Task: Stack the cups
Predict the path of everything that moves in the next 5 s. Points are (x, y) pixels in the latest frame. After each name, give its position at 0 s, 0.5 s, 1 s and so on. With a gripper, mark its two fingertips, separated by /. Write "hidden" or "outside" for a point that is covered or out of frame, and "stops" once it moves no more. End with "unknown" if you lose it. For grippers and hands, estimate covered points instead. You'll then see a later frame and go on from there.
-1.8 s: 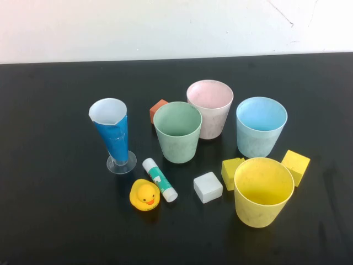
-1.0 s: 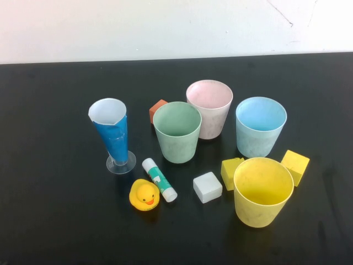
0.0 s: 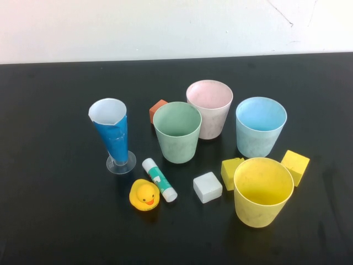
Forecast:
green cup: (178, 131) (178, 131) (178, 131) (178, 131) (177, 131) (177, 131) (178, 121) (183, 74) (205, 82) (207, 101) (207, 101)
robot's left gripper: (4, 245)/(4, 245) outside (32, 230)/(32, 230) (100, 136)/(100, 136) (162, 96)/(184, 108) (153, 115)/(174, 128) (167, 113)/(168, 114) (170, 67)/(170, 68) (196, 78)/(197, 78) (189, 68)/(204, 73) (148, 40)/(149, 40)

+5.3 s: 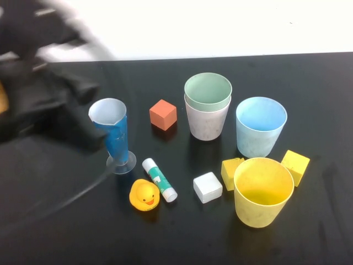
yellow cup: (262, 192) (262, 192) (262, 192) (266, 180) (270, 157) (268, 140) (266, 123) (257, 96) (239, 54) (224, 77) (208, 86)
light blue cup: (260, 126) (260, 126) (260, 126) (260, 126) (260, 126) (261, 124) (261, 122) (252, 105) (230, 64) (220, 87) (207, 94)
robot's left gripper: (96, 92)/(96, 92) (22, 171)/(22, 171) (18, 171)/(18, 171) (13, 168)/(13, 168) (12, 167)/(12, 167) (12, 167)/(12, 167) (9, 165)/(9, 165) (6, 171)/(6, 171) (5, 171)/(5, 171) (9, 181)/(9, 181) outside
robot's right gripper: outside outside (281, 165)/(282, 161) (266, 188)/(271, 177) (290, 84)/(291, 83) (279, 91)/(280, 90) (265, 120)/(277, 106) (260, 72)/(263, 68) (224, 59)/(227, 56) (215, 79)/(221, 71) (222, 40)/(231, 31)

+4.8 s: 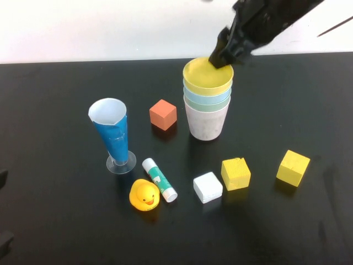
robot's left gripper: (4, 176)/(4, 176) outside outside outside outside outside outside outside outside outside outside
robot's right gripper: (212, 65)/(224, 52) (229, 43)/(230, 42) outside outside outside outside outside outside stops

